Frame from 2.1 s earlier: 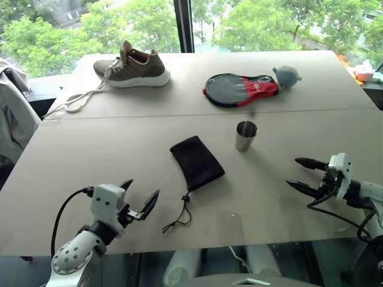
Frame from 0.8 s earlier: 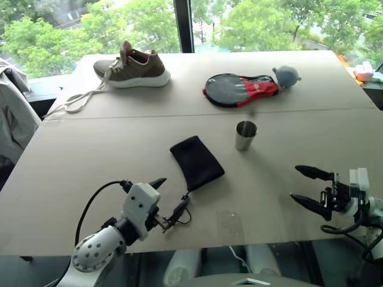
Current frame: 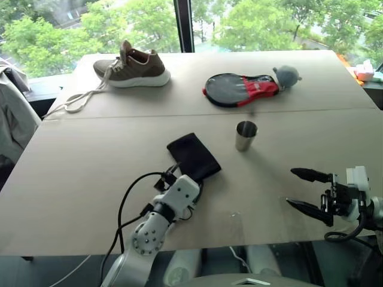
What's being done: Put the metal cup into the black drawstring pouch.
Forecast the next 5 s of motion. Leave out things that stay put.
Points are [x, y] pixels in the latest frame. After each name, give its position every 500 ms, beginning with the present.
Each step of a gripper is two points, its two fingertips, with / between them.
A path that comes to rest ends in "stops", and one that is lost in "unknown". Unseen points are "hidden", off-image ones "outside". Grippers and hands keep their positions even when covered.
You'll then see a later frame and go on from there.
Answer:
black drawstring pouch: [194, 159] [191, 153] [185, 147] [178, 141] [176, 135] [182, 129] [187, 125] [193, 121] [194, 121] [199, 119] [214, 133]
metal cup: [245, 136] [245, 136] [245, 136] [245, 136] [246, 136] [245, 133] [227, 118] [208, 117] [212, 117] hidden hidden
left gripper: [180, 163]/[202, 181] [180, 150]/[201, 172] [176, 145]/[193, 162] [172, 141]/[184, 151] [171, 136]/[179, 141] [176, 130]/[180, 134] [179, 124]/[182, 128] [184, 120]/[187, 124] [189, 122]/[193, 125] [198, 122]/[201, 125] [210, 118]/[213, 122]
right gripper: [290, 170]/[286, 200] [291, 170]/[286, 200] [279, 161]/[273, 191] [265, 148]/[256, 178] [248, 132]/[242, 159] [245, 131]/[241, 143] [229, 121]/[223, 129] [213, 122]/[203, 131] [213, 120]/[205, 127] [208, 114]/[203, 121] [211, 133]/[206, 142]

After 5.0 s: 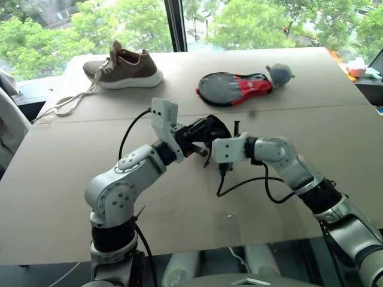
black drawstring pouch: [214, 133] [213, 130] [212, 132] [210, 132] [211, 124] [208, 126] [208, 128] [208, 126] [203, 122] [206, 116] [221, 105]
left gripper: [210, 118]/[213, 122] [205, 118]/[208, 121] [202, 119]/[205, 122] [200, 115]/[203, 118] [197, 105]/[200, 108] [193, 111]/[196, 115] [193, 111]/[197, 114] [193, 110]/[197, 114] [187, 105]/[191, 107] [190, 94]/[198, 95] [200, 81]/[220, 92]
right gripper: [211, 133]/[206, 142] [210, 127]/[207, 136] [225, 110]/[218, 123] [231, 113]/[221, 128] [216, 145]/[205, 158] [209, 147]/[199, 159] [197, 151]/[190, 161] [198, 146]/[195, 149] [225, 125]/[223, 129] [242, 70]/[240, 74] [227, 25]/[225, 31]

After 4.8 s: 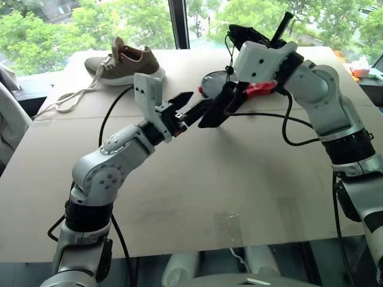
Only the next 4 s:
black drawstring pouch: [222, 105] [220, 105] [219, 105] [218, 105] [213, 112] [219, 103] [239, 84] [216, 104] [196, 118]
left gripper: [193, 92]/[212, 99] [211, 65]/[232, 80] [214, 69]/[228, 80] [216, 73]/[224, 80] [216, 81]/[223, 85] [219, 78]/[227, 83] [211, 90]/[223, 97] [176, 120]/[188, 125] [150, 160]/[160, 164]
right gripper: [230, 26]/[228, 32] [223, 23]/[221, 30] [217, 19]/[215, 26] [211, 14]/[209, 21] outside outside outside outside [271, 132]/[266, 155]

